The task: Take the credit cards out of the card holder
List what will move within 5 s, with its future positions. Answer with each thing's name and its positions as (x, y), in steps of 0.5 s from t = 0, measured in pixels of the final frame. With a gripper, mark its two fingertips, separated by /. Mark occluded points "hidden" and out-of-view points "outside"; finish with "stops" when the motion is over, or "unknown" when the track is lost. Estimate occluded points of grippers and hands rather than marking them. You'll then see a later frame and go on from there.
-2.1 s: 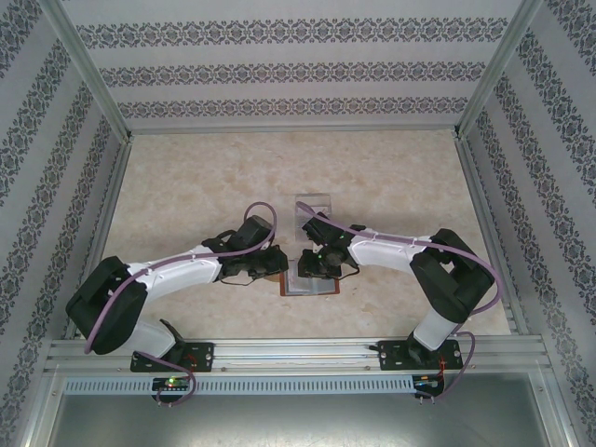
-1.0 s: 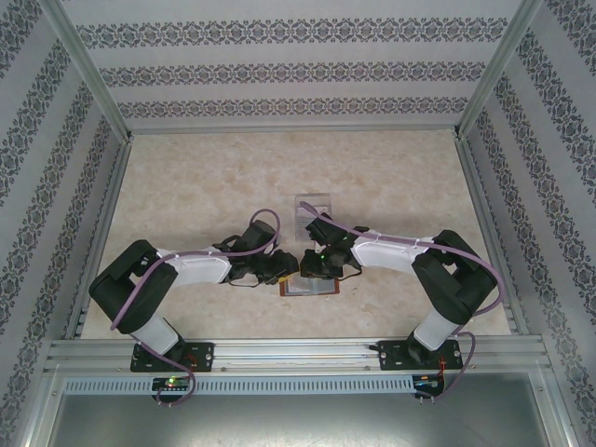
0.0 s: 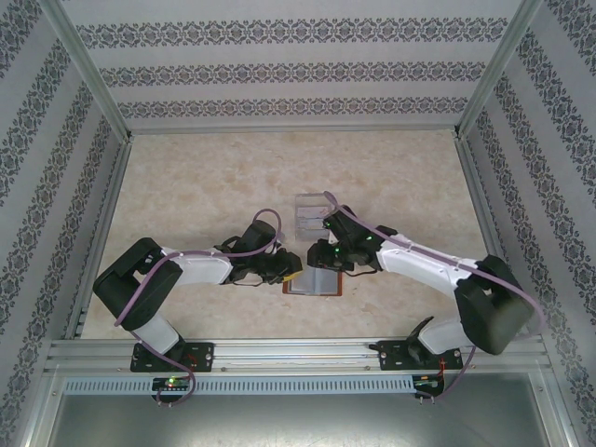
robot's left gripper: (299, 271)/(304, 268) (315, 264)/(322, 260) (324, 272)/(337, 265) (319, 269)/(333, 261) (301, 266)/(309, 262) (290, 274)/(296, 272) stops
robot's right gripper: (309, 262)/(319, 264) (330, 259)/(340, 263) (338, 261)/(348, 264) (336, 266)/(344, 269) (319, 271)/(325, 272) (311, 273)/(316, 275) (309, 276)/(313, 277) (308, 276)/(312, 277) (307, 274)/(312, 275) (298, 275)/(303, 276) (299, 276)/(305, 277)

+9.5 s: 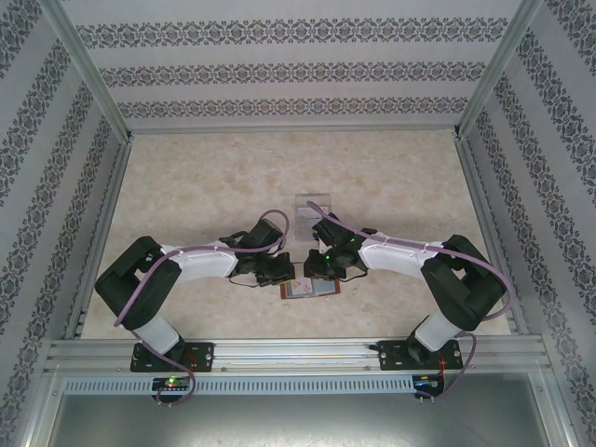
pale pink floral card: (301, 278) (302, 278) (304, 278) (308, 277) (313, 277) (319, 277) (319, 277) (317, 277) (318, 274) (321, 261) (330, 240)
robot's left gripper: (293, 277)/(295, 276) (294, 277)/(295, 277) (295, 277)/(296, 277) (296, 276)/(297, 276) (296, 277)/(297, 276) (293, 278)/(294, 277) (292, 278)/(293, 278) (292, 278)/(293, 278) (291, 278)/(294, 277) (287, 278)/(291, 277) (280, 276)/(285, 276)
robot's right gripper: (305, 276)/(311, 277) (307, 277)/(311, 278) (306, 277)/(309, 278) (310, 274)/(311, 275) (319, 272)/(320, 272) (325, 272)/(326, 272) (322, 273)/(324, 273) (317, 274)/(321, 275) (319, 274)/(320, 275) (322, 257)/(323, 257) (334, 241)/(334, 240)

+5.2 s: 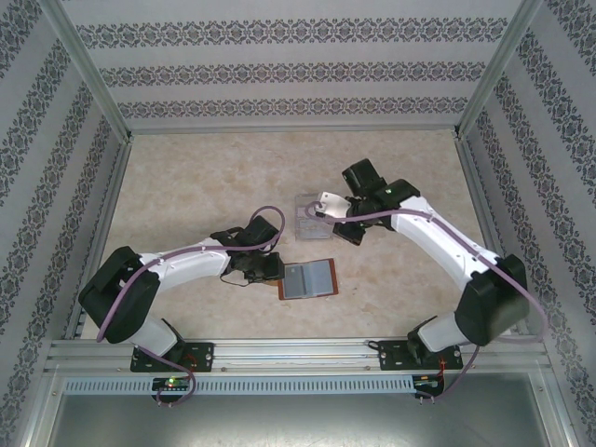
pale pink floral card: (335, 230) (325, 216) (318, 211) (315, 214) stops
robot's right gripper: (335, 231)/(335, 230) (322, 212)/(322, 212) (318, 204)/(318, 203) (315, 212)/(315, 211) (318, 210)/(318, 206) (321, 207)/(322, 201) (314, 223)/(315, 222) (326, 237)/(326, 237) (334, 253)/(335, 253) (310, 269)/(311, 269) (288, 271)/(292, 272)

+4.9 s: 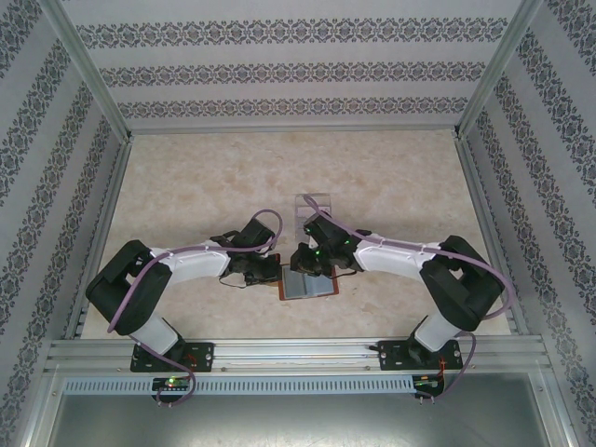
robot's right gripper: (290, 269)/(294, 271) (285, 276)/(291, 278) (287, 280)/(295, 282) (293, 279)/(307, 280) (304, 279)/(320, 279) (310, 281)/(327, 280) (313, 282)/(337, 280) (319, 284)/(344, 283) (319, 281)/(343, 280) (314, 281)/(332, 281) (294, 276)/(306, 278)

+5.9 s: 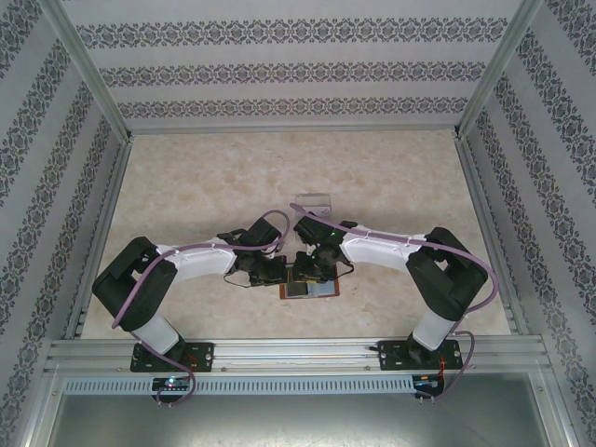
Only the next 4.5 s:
black card: (297, 280) (301, 280) (303, 280) (303, 280) (303, 280) (303, 280) (303, 280) (302, 280) (303, 278) (315, 278)
robot's right gripper: (296, 281)/(305, 282) (301, 282)/(311, 283) (302, 276)/(312, 278) (305, 279)/(314, 280) (304, 281)/(312, 282) (306, 280)/(313, 282) (306, 282)/(311, 283) (306, 280)/(309, 281) (309, 278)/(310, 279) (321, 278)/(322, 278)

